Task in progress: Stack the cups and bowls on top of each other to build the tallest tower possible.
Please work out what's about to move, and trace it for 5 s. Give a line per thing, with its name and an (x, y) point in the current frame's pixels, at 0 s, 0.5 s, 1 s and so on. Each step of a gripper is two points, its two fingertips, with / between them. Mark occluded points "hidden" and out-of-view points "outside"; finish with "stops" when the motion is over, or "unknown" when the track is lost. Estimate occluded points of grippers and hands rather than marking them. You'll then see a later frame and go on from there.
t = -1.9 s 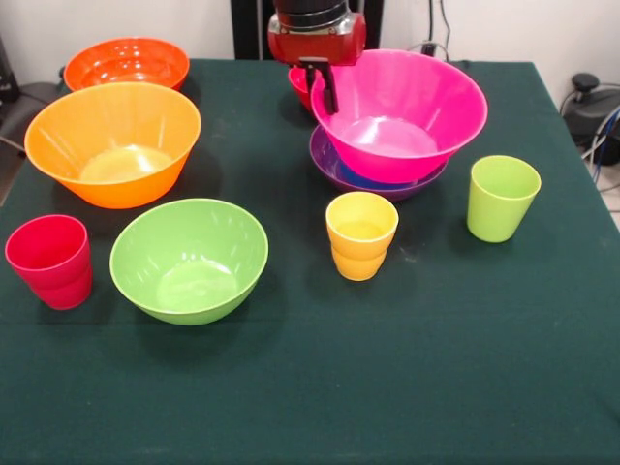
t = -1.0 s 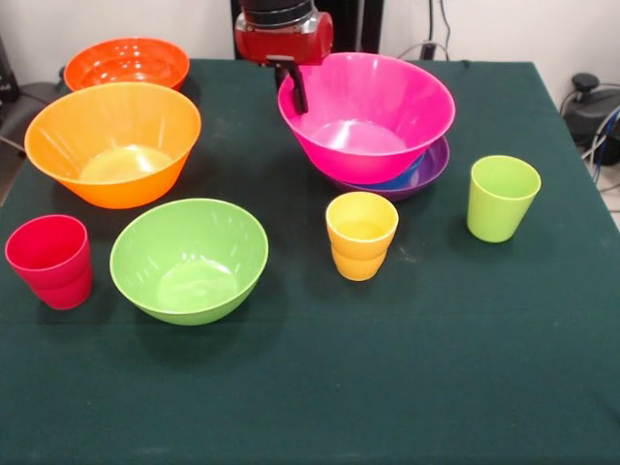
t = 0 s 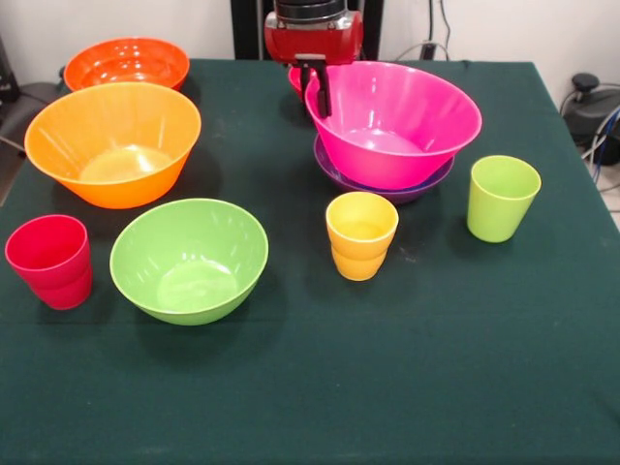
large pink bowl: (391, 125) (391, 125) (390, 125) (385, 126) (374, 125) (354, 122) (356, 121) (365, 122) (382, 121) (384, 120) (387, 120)
gripper: (321, 116)/(321, 116) (320, 115)/(320, 115) (320, 114)/(320, 114) (330, 114)/(307, 113) (340, 115)/(310, 113) (338, 107)/(309, 104) (339, 90)/(309, 87) (359, 87)/(329, 85) (385, 84)/(354, 82) (385, 73)/(353, 71) (369, 70)/(338, 67)

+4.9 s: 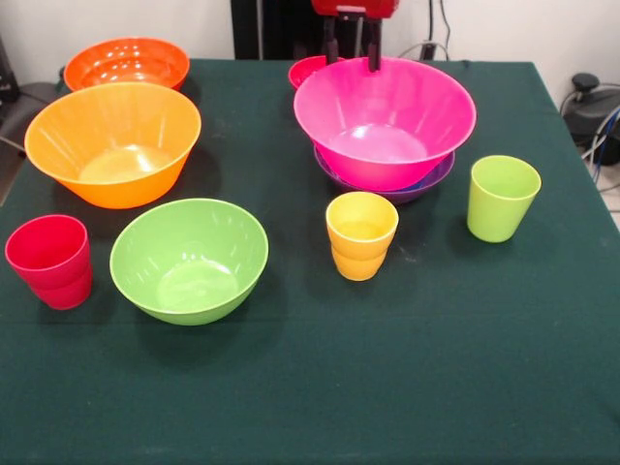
large pink bowl: (384, 123) (402, 108) (380, 108) (366, 108) stops
gripper: (372, 69)/(341, 66) (360, 71)/(331, 67) (350, 58)/(321, 53) (343, 36)/(315, 31) (350, 8)/(321, 3) (341, 3)/outside (320, 17)/(294, 12) (311, 32)/(285, 27) (298, 46)/(273, 41) (266, 52)/(242, 47) (251, 61)/(228, 56)

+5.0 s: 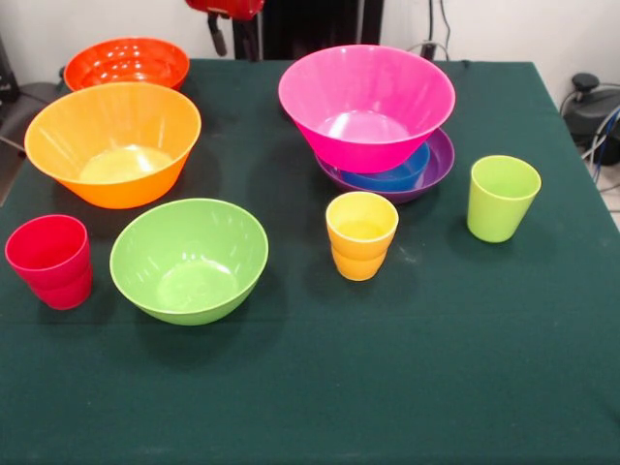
gripper: (251, 61)/(228, 56) (257, 76)/(234, 72) (271, 90)/(247, 87) (289, 91)/(263, 89) (292, 89)/(265, 87) (296, 89)/(268, 86) (302, 88)/(274, 84) (312, 93)/(284, 89) (316, 93)/(288, 89) (318, 94)/(290, 89) (321, 96)/(293, 91)

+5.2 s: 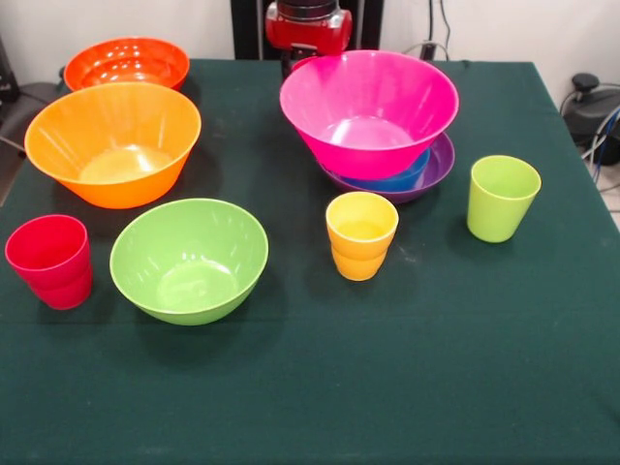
gripper: (326, 96)/(298, 92) (335, 99)/(307, 94) (340, 95)/(312, 90) (297, 77)/(270, 70) (253, 71)/(229, 64) (251, 80)/(227, 73) (248, 92)/(222, 84) (247, 97)/(220, 89) (240, 122)/(212, 114) (242, 148)/(212, 140) (254, 153)/(223, 145)

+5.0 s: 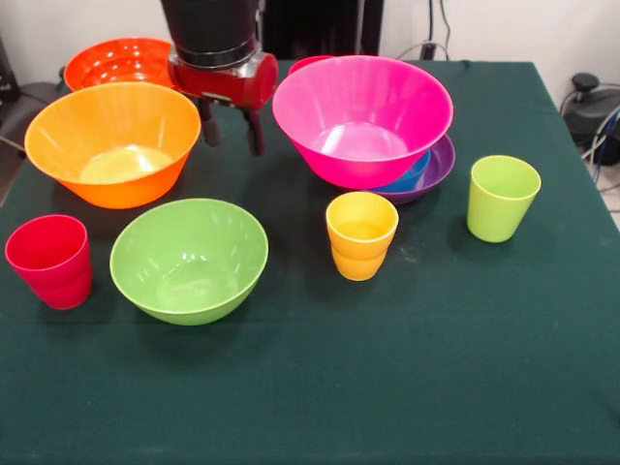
large pink bowl: (362, 122) (362, 122) (372, 119) (378, 116) (379, 115) (382, 113) (384, 112) (387, 108) stops
gripper: (253, 153)/(221, 145) (295, 152)/(260, 146) (325, 154)/(289, 149) (330, 155)/(294, 150) (331, 156)/(295, 151) (336, 156)/(300, 150) (342, 154)/(306, 148) (359, 152)/(322, 147) (352, 153)/(316, 148) (288, 163)/(255, 155) (252, 147)/(222, 139)

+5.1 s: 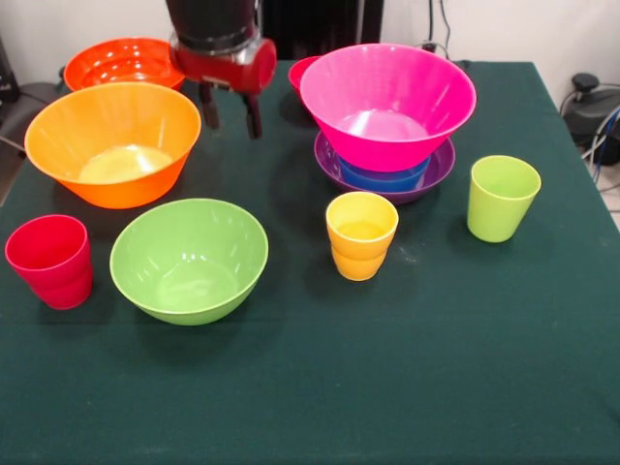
gripper: (252, 142)/(221, 134) (264, 76)/(234, 69) (264, 61)/(235, 54) (259, 64)/(230, 57) (258, 76)/(230, 69) (252, 96)/(223, 89) (253, 121)/(223, 114) (266, 144)/(236, 137) (276, 164)/(244, 157) (277, 192)/(244, 184) (280, 227)/(244, 220)

